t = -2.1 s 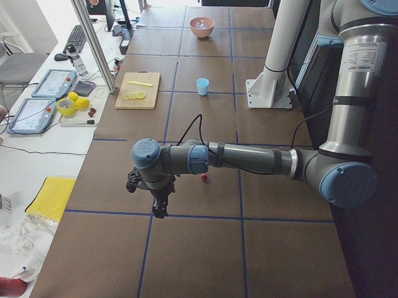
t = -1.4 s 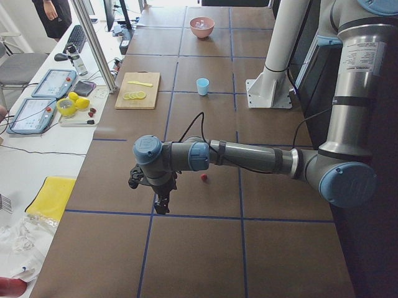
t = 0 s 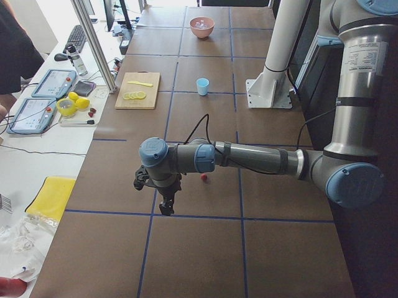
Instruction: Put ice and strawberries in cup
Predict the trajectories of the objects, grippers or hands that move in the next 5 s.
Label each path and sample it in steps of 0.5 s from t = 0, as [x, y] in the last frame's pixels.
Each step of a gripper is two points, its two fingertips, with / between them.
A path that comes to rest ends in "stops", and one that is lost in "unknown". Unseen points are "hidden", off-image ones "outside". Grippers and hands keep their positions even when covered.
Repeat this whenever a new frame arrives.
clear ice cube: [201, 25] [201, 25] [201, 25] [201, 25] [201, 25] [201, 24] [201, 24] [201, 22] [201, 22] [201, 37] [201, 51]
right gripper: outside outside outside [203, 21]/[204, 19] [203, 22]/[204, 21] [202, 23]/[203, 21] [201, 23]/[202, 21] [200, 21]/[201, 20] [200, 21]/[201, 20] [200, 36]/[201, 35] [200, 51]/[201, 50]

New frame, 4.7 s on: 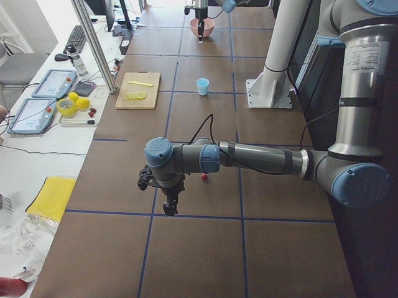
clear ice cube: [201, 42] [200, 56] [200, 70] [200, 78] hidden hidden hidden hidden hidden hidden hidden
right gripper: [200, 41]/[201, 40] [200, 56]/[201, 54] [199, 70]/[200, 69] [196, 70]/[198, 68] [189, 53]/[194, 50] [189, 36]/[194, 32] [194, 24]/[198, 20] [197, 15]/[201, 11] [196, 18]/[201, 14] [195, 21]/[200, 16] [195, 23]/[200, 19]

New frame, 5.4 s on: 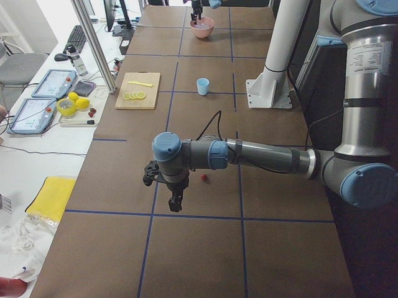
clear ice cube: [198, 25] [197, 25] [197, 25] [197, 22] [196, 30] [195, 47] [195, 63] [197, 75] hidden hidden hidden
right gripper: [195, 25]/[200, 21] [196, 25]/[199, 22] [196, 25]/[198, 23] [196, 22]/[198, 20] [195, 30]/[198, 28] [193, 48]/[197, 45] [193, 63]/[197, 61] [195, 76]/[199, 73] [195, 76]/[200, 74] [196, 76]/[201, 74] [194, 66]/[200, 64]

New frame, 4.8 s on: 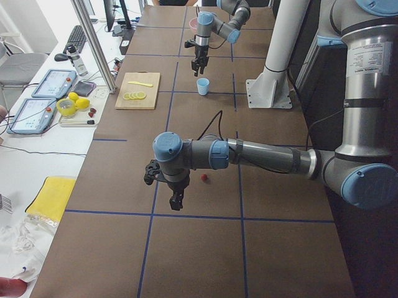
left gripper: [175, 210]/[177, 204] [175, 208]/[177, 202] [175, 207]/[176, 201] [175, 206]/[176, 199] [175, 202]/[177, 195] [176, 198]/[177, 192] stops
right gripper: [196, 76]/[202, 74] [190, 51]/[197, 49] [189, 31]/[196, 30] [197, 24]/[204, 21] [198, 21]/[206, 20] [198, 20]/[205, 19] [194, 23]/[203, 21] [193, 24]/[202, 23] [194, 26]/[202, 24] stops

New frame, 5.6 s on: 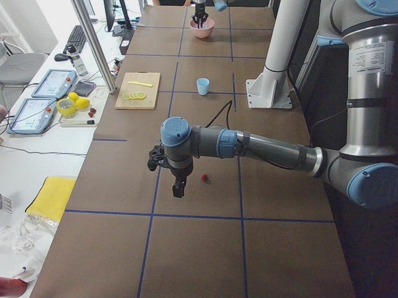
clear ice cube: [200, 27] [199, 27] [197, 28] [197, 46] hidden hidden hidden hidden hidden hidden hidden
left gripper: [178, 197]/[179, 191] [179, 196]/[180, 190] [180, 196]/[181, 189] [180, 195]/[182, 189] [180, 194]/[182, 188] [181, 194]/[182, 187] [181, 193]/[182, 187] [183, 191]/[185, 185] [188, 187]/[189, 182] [193, 183]/[194, 178] [196, 184]/[197, 179]
right gripper: [198, 28]/[201, 27] [197, 28]/[200, 27] [195, 27]/[199, 27] [194, 45]/[198, 44] [195, 58]/[200, 58] [197, 65]/[202, 65] [199, 72]/[205, 72] [198, 67]/[204, 66] [194, 51]/[202, 49] [190, 34]/[199, 32] [190, 34]/[199, 32]

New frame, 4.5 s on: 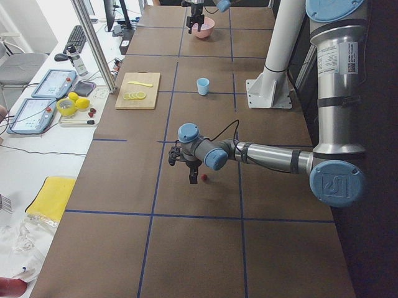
left gripper: [193, 183]/[194, 178] [196, 184]/[197, 179] [199, 186]/[200, 179] [201, 181]/[201, 175] [201, 170]/[201, 166] [201, 153]/[202, 151] [203, 116]/[203, 113] [205, 78]/[205, 76] [204, 78]/[204, 76] [203, 80]/[203, 78] [202, 83]/[202, 80]

